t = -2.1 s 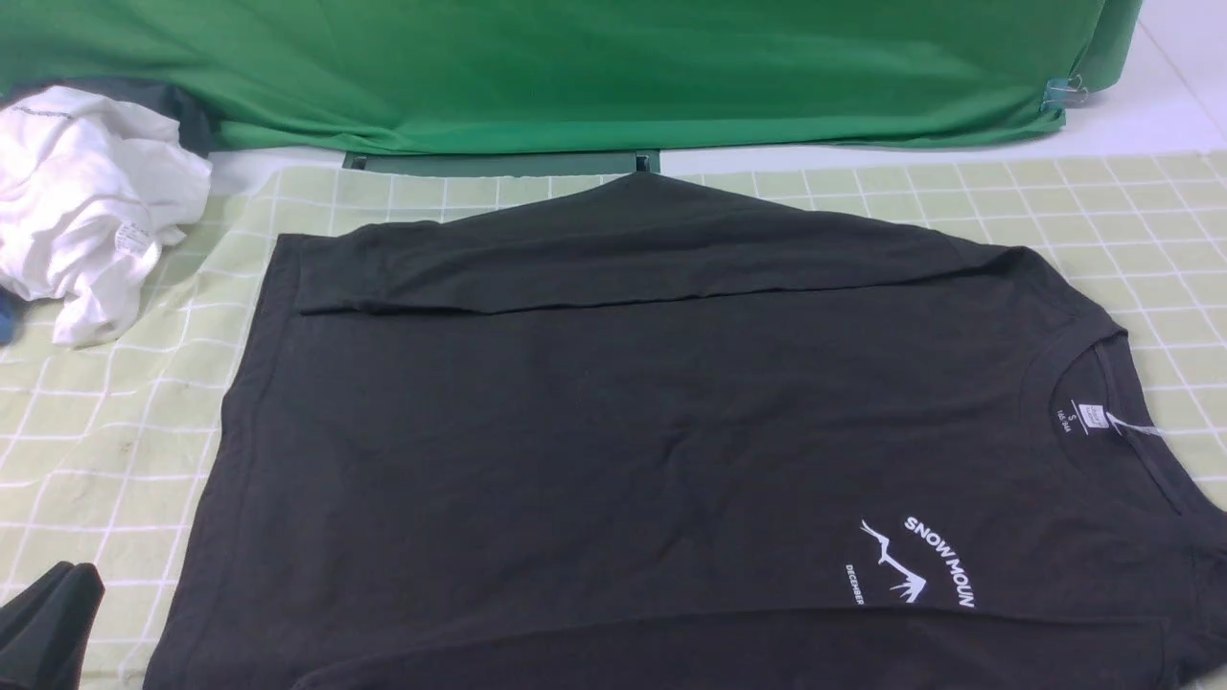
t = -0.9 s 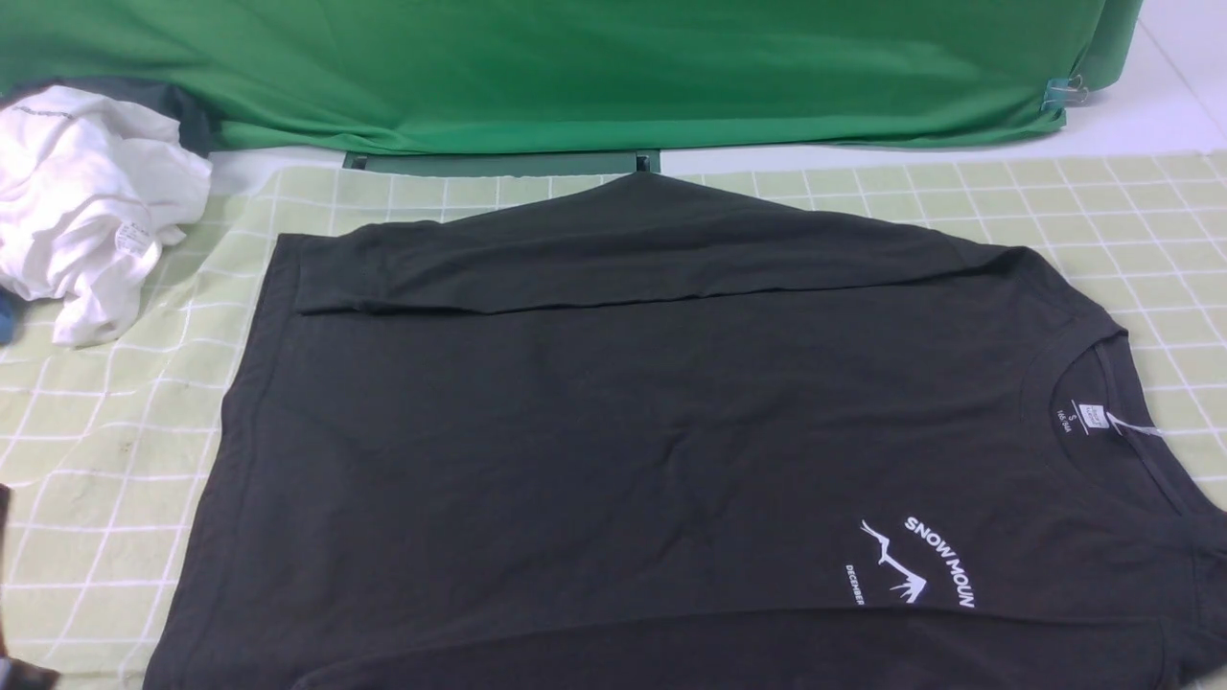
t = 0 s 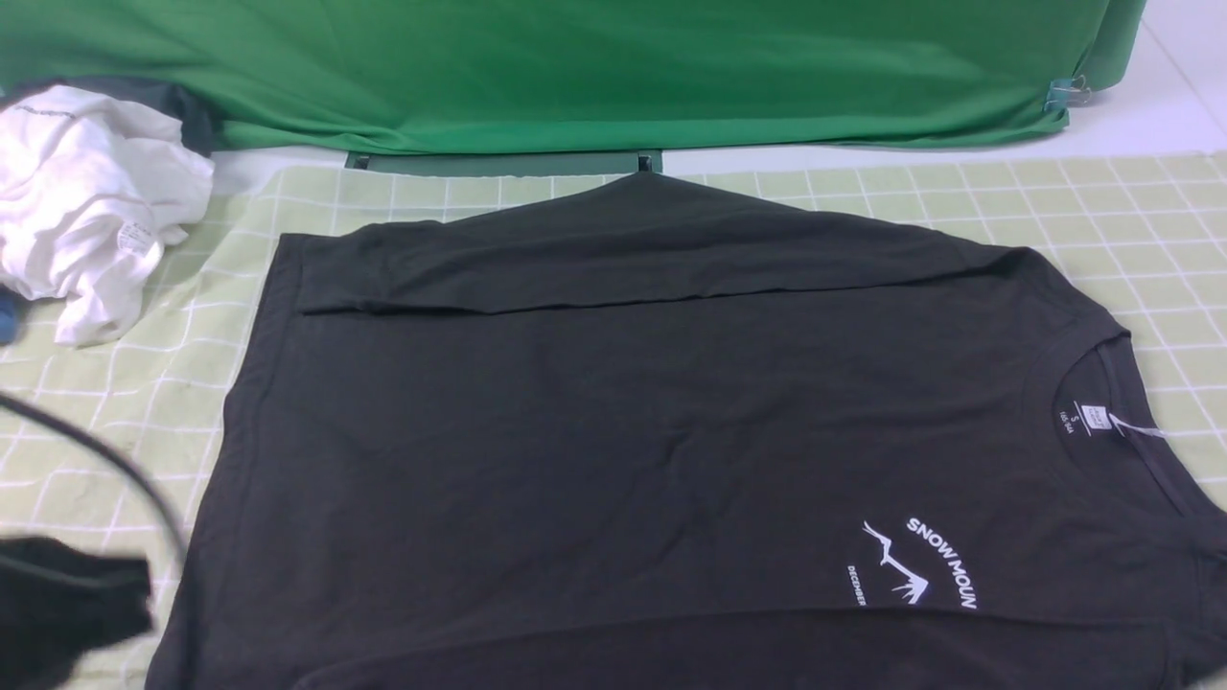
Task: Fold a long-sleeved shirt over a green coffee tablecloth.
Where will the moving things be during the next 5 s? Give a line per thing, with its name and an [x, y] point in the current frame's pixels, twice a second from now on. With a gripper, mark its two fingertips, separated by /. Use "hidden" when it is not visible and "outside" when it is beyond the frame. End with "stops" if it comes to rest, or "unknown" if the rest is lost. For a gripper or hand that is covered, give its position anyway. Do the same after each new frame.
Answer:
robot's left gripper: [124, 577]/[127, 577] outside outside outside outside [211, 381]/[214, 382] [246, 338]/[248, 339] [228, 333]/[271, 351] [271, 296]/[317, 289] [297, 292]/[338, 287] [300, 304]/[337, 296]
robot's right gripper: outside outside [1116, 442]/[1118, 441] [1112, 444]/[1114, 443] [1109, 446]/[1112, 444] [1107, 433]/[1112, 431] [1106, 432]/[1113, 429] [1105, 442]/[1115, 437] [1105, 451]/[1116, 446] stops

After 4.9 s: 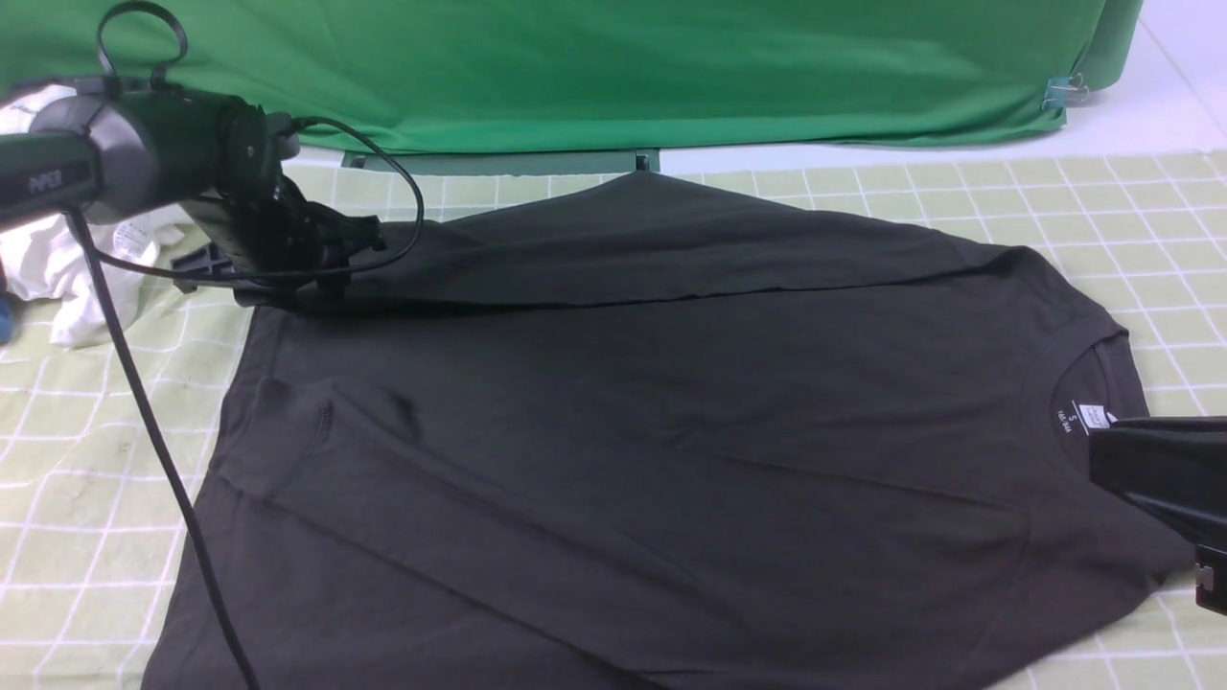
black long-sleeved shirt: [648, 464] [648, 464] [648, 468] [643, 475] [640, 479] [640, 479] [640, 479] [638, 481] [631, 485] stops
robot's left gripper: [298, 305]/[338, 296] [317, 297]/[320, 297] [285, 262]/[289, 262] [211, 396]/[216, 395] [213, 538]/[236, 534] outside outside outside outside outside outside
robot's right gripper: [1102, 453]/[1119, 446] [1101, 453]/[1120, 445] [1100, 453]/[1120, 444] [1092, 453]/[1111, 445] [1091, 454]/[1111, 445] [1090, 450]/[1111, 442] [1088, 420]/[1110, 411] [1115, 491]/[1137, 476] [1013, 645]/[1023, 628] outside outside

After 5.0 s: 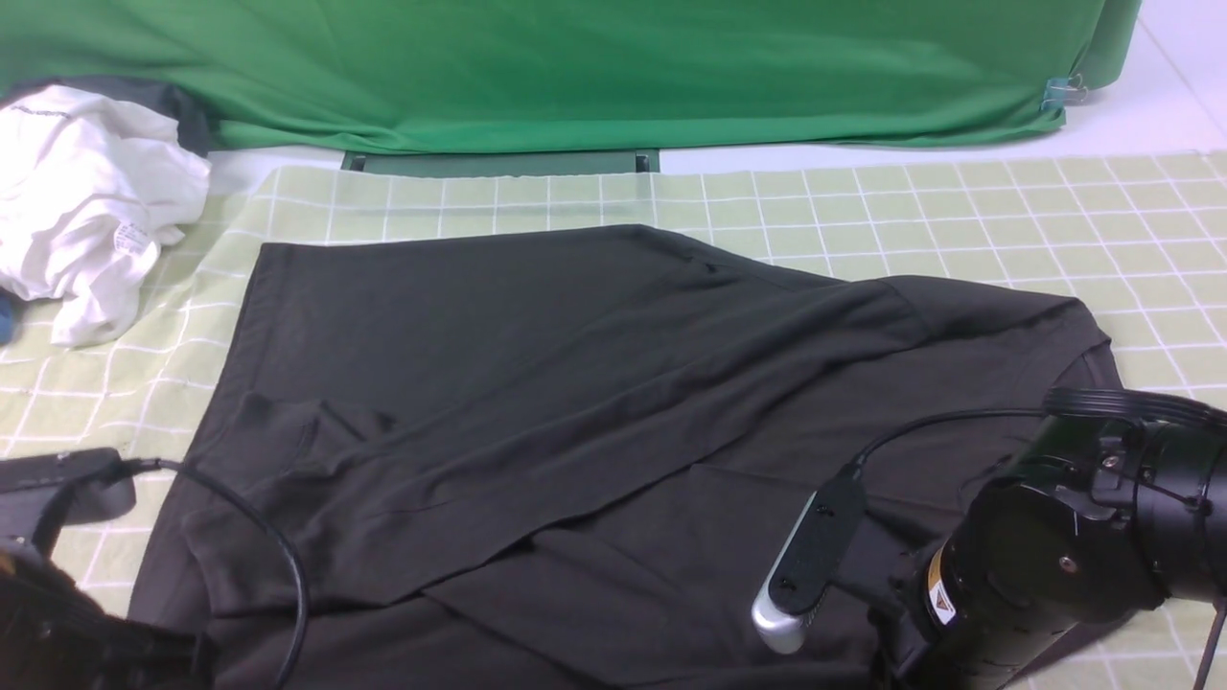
black long-sleeved shirt: [629, 487] [619, 509] [633, 443] [631, 403] [624, 381] stops
robot's left gripper: outside outside [132, 512]/[135, 512] [227, 330]/[229, 329] [239, 290]/[245, 289] [176, 252]/[220, 246] [532, 354]/[534, 354] [566, 365]/[567, 365] [476, 195]/[477, 196] [465, 348]/[466, 348] [383, 248]/[384, 249]
robot's right gripper: outside outside [905, 453]/[909, 449] [845, 303]/[848, 300] [771, 274]/[781, 264] [788, 246]/[820, 222] [825, 159]/[825, 159] [880, 38]/[880, 38] outside stops

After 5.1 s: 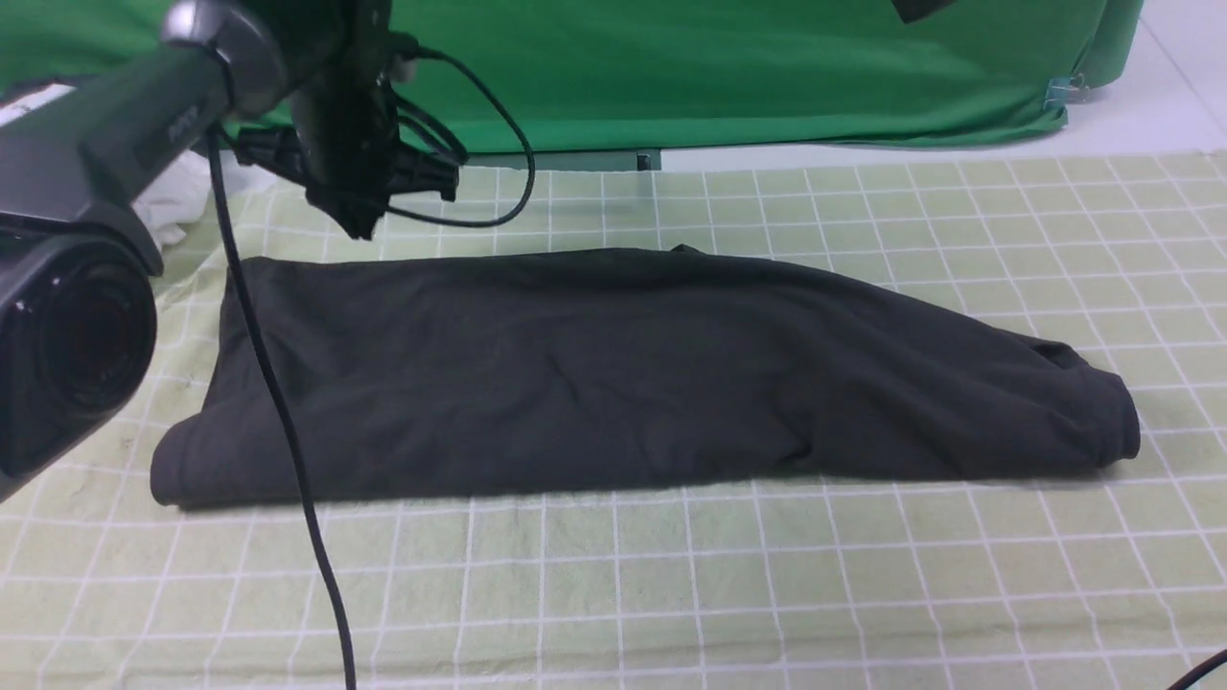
black long-sleeved shirt: [617, 378] [617, 378] [618, 378] [620, 378] [633, 376] [629, 381] [629, 381] [629, 381] [676, 378] [656, 372] [554, 376]
robot's left gripper: [370, 227]/[371, 227] [359, 330]/[360, 330] [368, 470]/[370, 470] [369, 471]/[370, 471] [370, 471]/[372, 471] [378, 461]/[379, 461] [329, 350]/[331, 350] [229, 331]/[231, 331] [133, 381]/[136, 381] [111, 376]/[114, 376] [83, 348]/[86, 347]
robot's right gripper: outside [1077, 180]/[1083, 177] [1115, 320]/[1190, 319] [1055, 382]/[1075, 384] [1122, 328]/[1132, 327] [1156, 344]/outside [1078, 394]/[1160, 397] [1099, 411]/[1107, 410] [1217, 353]/[1225, 353] [1044, 174]/[1052, 174] [568, 155]/[576, 155]

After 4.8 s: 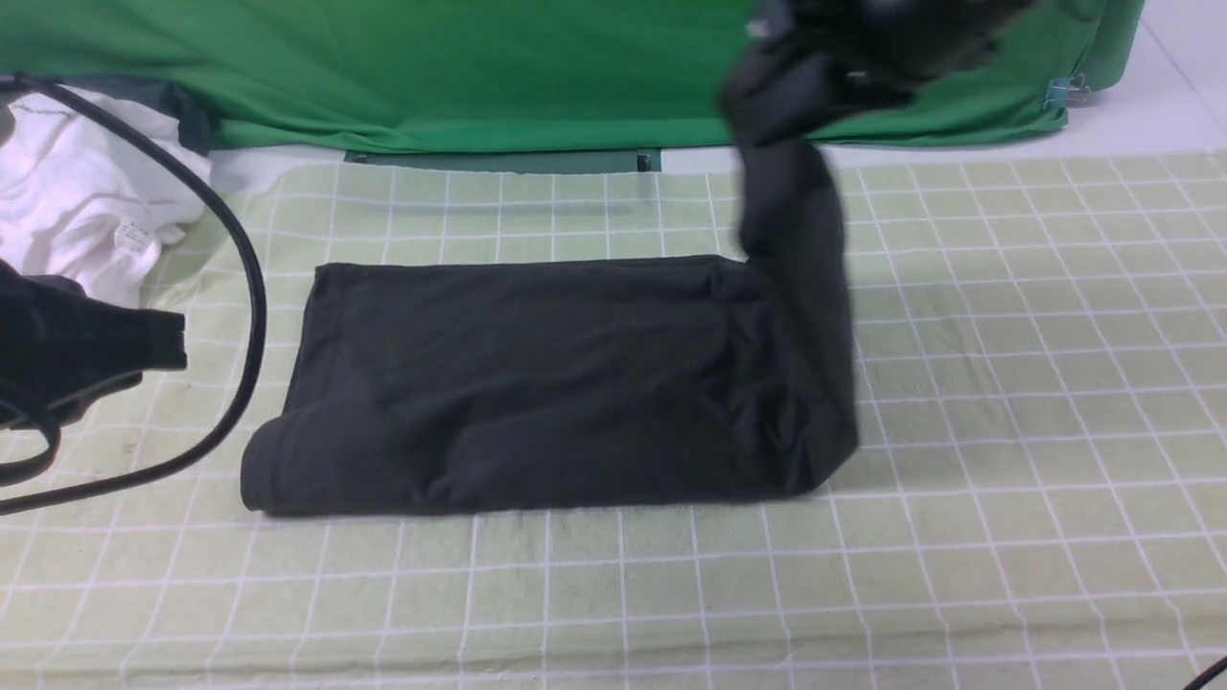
black long-sleeved shirt: [581, 372] [514, 381] [509, 383] stops
robot's left gripper: [114, 360]/[116, 360] [9, 339]/[11, 339] outside [15, 364]/[17, 364] [298, 402]/[300, 402] [303, 464]/[305, 464] [219, 332]/[221, 331] outside outside outside outside
robot's right gripper: [734, 124]/[741, 124] [368, 242]/[376, 241] [285, 319]/[316, 323] [381, 266]/[403, 263] [691, 192]/[692, 192] [687, 439]/[687, 439] [749, 274]/[749, 274] outside outside outside outside

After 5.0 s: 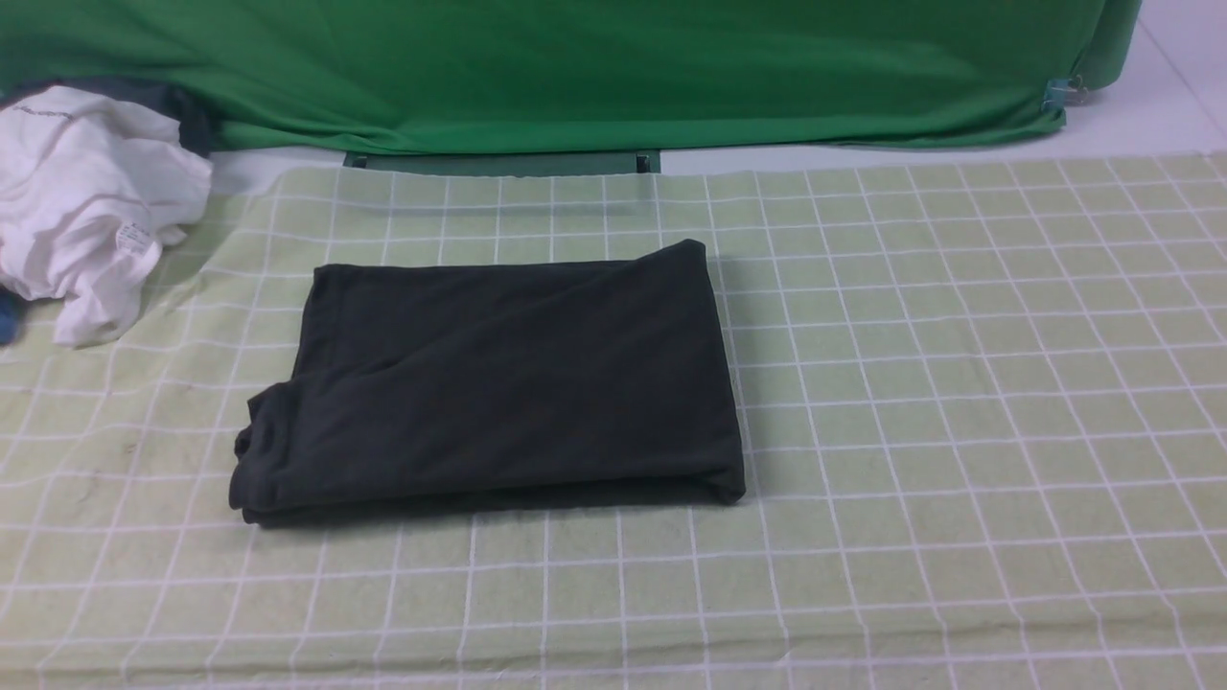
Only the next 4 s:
robot's left gripper: outside [14, 571]/[17, 571] [21, 585]/[24, 585] stops

